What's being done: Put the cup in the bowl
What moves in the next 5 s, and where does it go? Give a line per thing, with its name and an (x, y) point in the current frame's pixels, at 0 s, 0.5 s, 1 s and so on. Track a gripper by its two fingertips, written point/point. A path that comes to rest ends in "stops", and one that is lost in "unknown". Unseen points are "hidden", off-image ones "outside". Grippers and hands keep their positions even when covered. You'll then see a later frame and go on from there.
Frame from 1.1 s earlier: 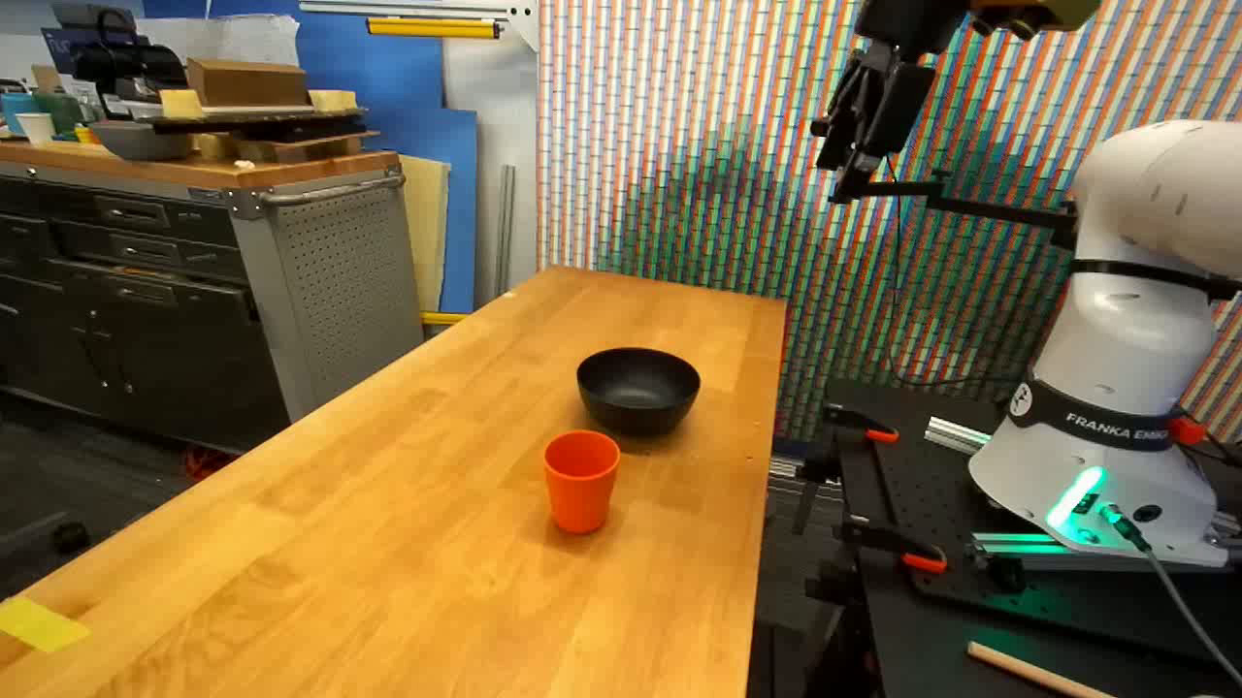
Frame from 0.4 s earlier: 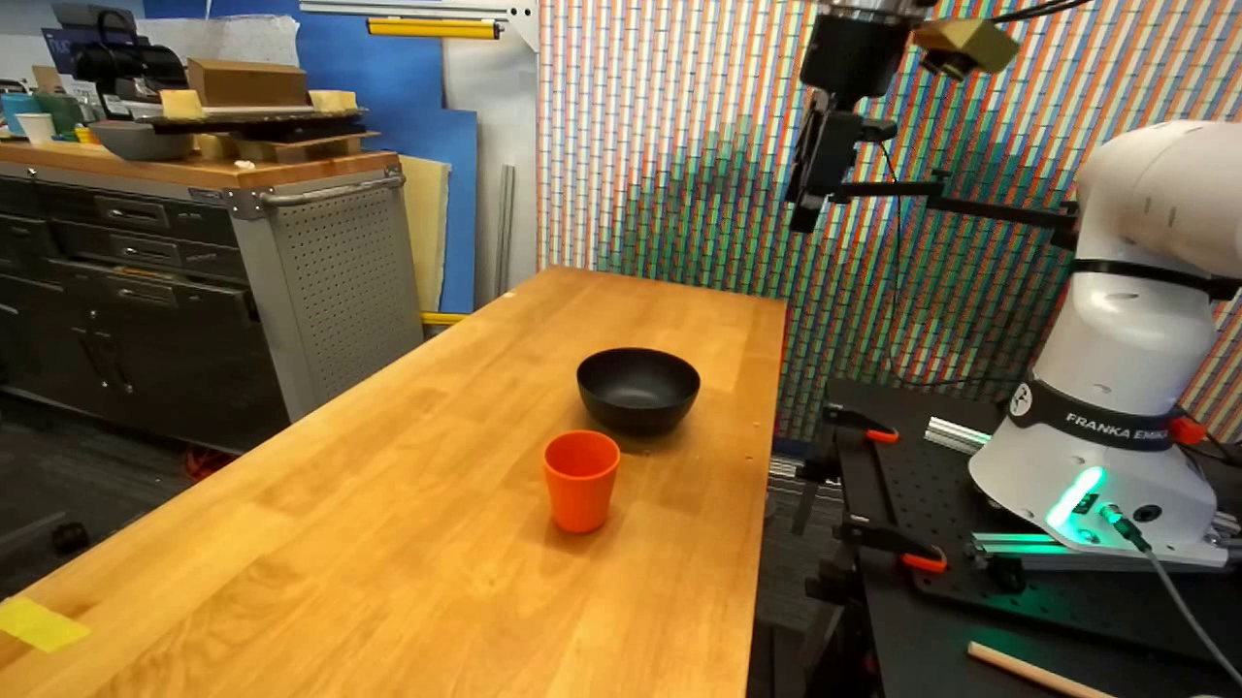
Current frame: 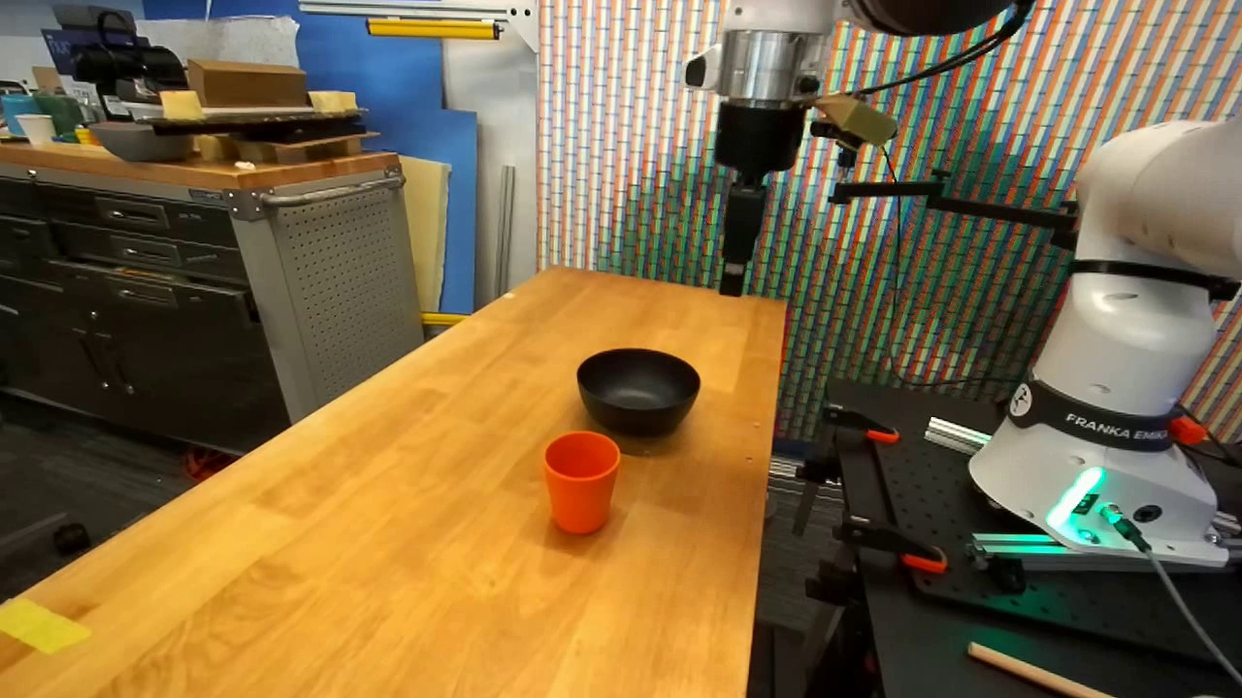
orange cup: (580, 481) (580, 481) (580, 481) (567, 477) (553, 473) (565, 366) (590, 314) (635, 341) (637, 367) (643, 382) (644, 382)
gripper: (733, 262)/(729, 293) (650, 336)/(638, 372) (601, 406)/(584, 448) (584, 446)/(569, 471) (570, 455)/(568, 457) (552, 362)/(551, 364) (633, 293)/(631, 294) (671, 332)/(668, 333) (656, 359)/(653, 359) (662, 365)/(644, 371) (670, 285)/(640, 312)

